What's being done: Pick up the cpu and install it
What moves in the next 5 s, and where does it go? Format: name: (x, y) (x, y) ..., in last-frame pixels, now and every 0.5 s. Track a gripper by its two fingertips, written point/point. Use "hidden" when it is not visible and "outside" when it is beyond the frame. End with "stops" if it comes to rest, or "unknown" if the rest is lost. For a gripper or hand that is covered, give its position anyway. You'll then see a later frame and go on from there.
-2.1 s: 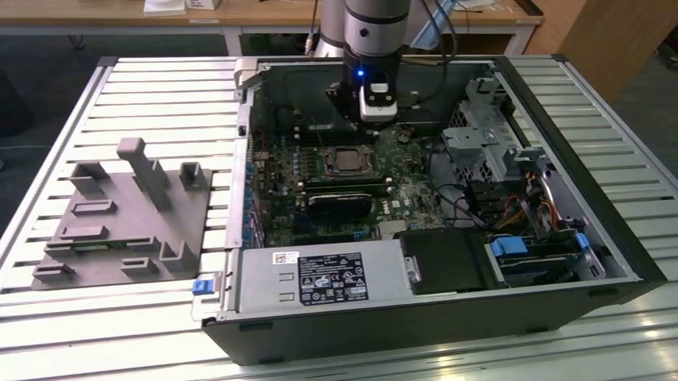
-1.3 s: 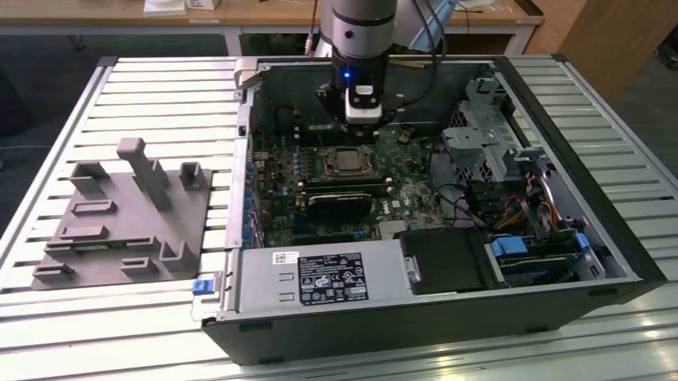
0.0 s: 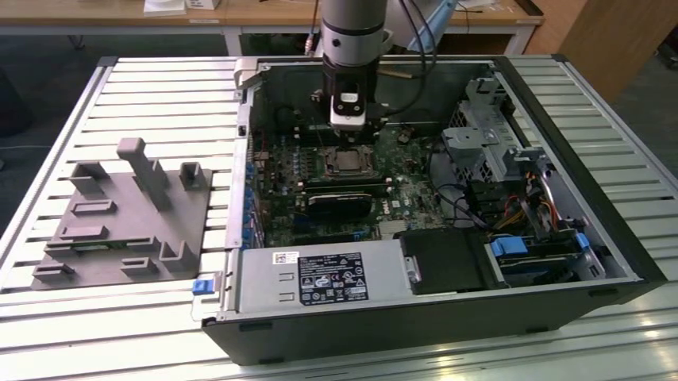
gripper: (346, 154)/(346, 154) (345, 157)/(345, 156) (342, 160)/(342, 159) (340, 162)/(339, 162) (338, 164)/(337, 164) (337, 166)/(337, 165) (337, 165)/(337, 165) (338, 163)/(337, 163) (341, 163)/(341, 163) (344, 163)/(344, 163) (354, 162)/(354, 162)

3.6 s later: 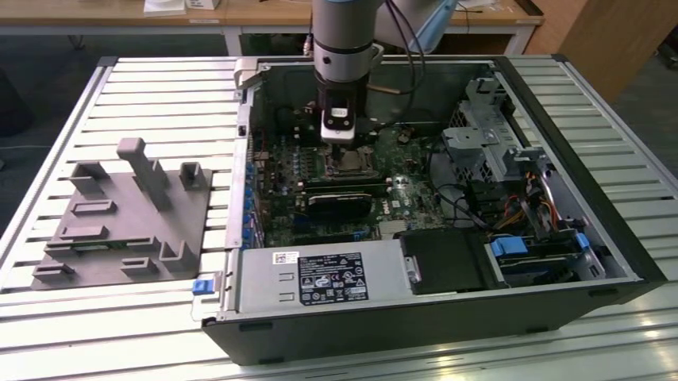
gripper: (338, 163)/(338, 163) (342, 163)/(342, 163) (345, 163)/(345, 163) (354, 162)/(354, 162) (355, 160)/(354, 160) stops

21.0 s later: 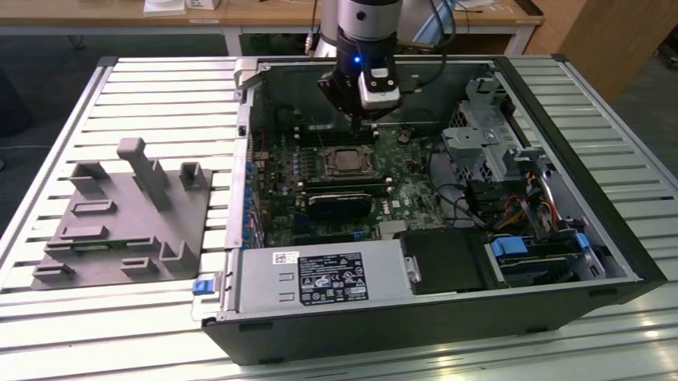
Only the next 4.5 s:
gripper: (356, 139)/(356, 139) (356, 139)/(355, 139) (353, 140)/(353, 139) (347, 140)/(347, 140) (343, 140)/(342, 140) (336, 141)/(336, 141) (330, 142)/(330, 142) (324, 143)/(323, 143) stops

